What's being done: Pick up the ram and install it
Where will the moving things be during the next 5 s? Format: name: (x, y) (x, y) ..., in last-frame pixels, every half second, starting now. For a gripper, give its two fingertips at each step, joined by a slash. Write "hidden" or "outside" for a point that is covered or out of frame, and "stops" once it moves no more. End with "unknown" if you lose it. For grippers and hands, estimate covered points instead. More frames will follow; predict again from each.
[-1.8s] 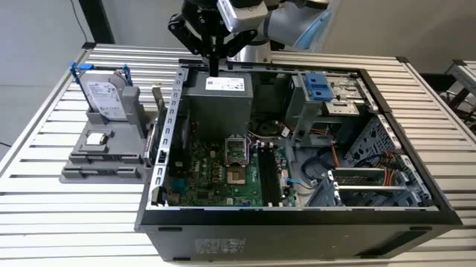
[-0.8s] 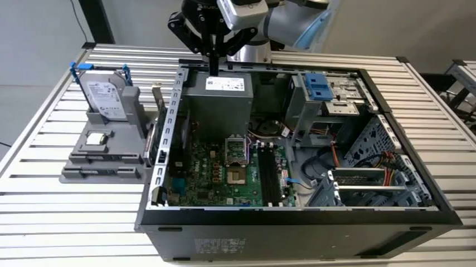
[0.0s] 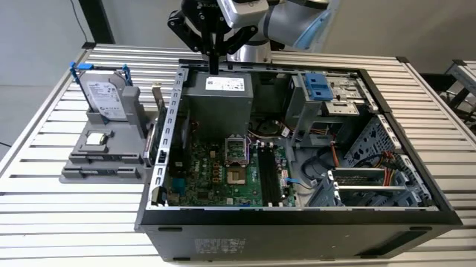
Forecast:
gripper: (215, 71)/(215, 71) (215, 70)/(215, 70) (215, 70)/(215, 70) (213, 69)/(213, 69) (208, 69)/(208, 69) (203, 69)/(203, 69) (198, 68)/(198, 68) (192, 68)/(192, 68) (186, 68)/(186, 68) (180, 68)/(180, 68) (173, 68)/(173, 68)

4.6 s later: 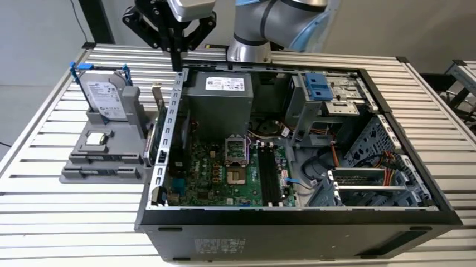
gripper: (178, 68)/(178, 68) (172, 67)/(172, 67) (164, 67)/(164, 67) (157, 67)/(157, 67) (149, 67)/(149, 67) (140, 66)/(140, 66) (133, 66)/(133, 66) (125, 66)/(125, 66) (118, 66)/(118, 66) (108, 65)/(108, 65) (98, 65)/(98, 65)

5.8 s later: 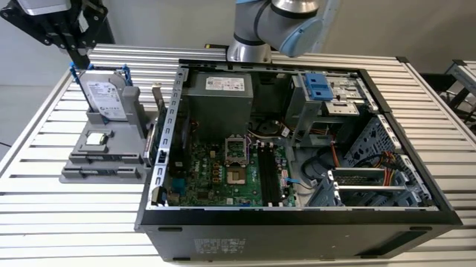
gripper: (83, 64)/(83, 64) (75, 64)/(75, 64) (72, 64)/(72, 64) (71, 65)/(71, 65) (69, 70)/(69, 70) (67, 74)/(67, 74) (64, 79)/(64, 79) (61, 84)/(61, 84) stops

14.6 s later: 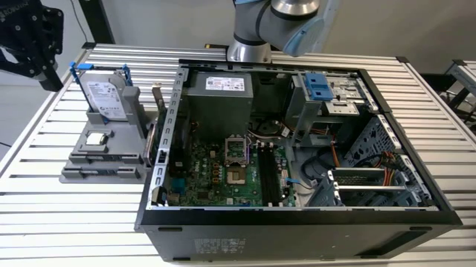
gripper: (54, 87)/(54, 87) (57, 87)/(57, 87) (58, 87)/(58, 87) (58, 87)/(58, 87) (58, 87)/(58, 87) (57, 87)/(57, 87) (57, 87)/(57, 87) (57, 87)/(57, 87) (59, 62)/(45, 100) stops

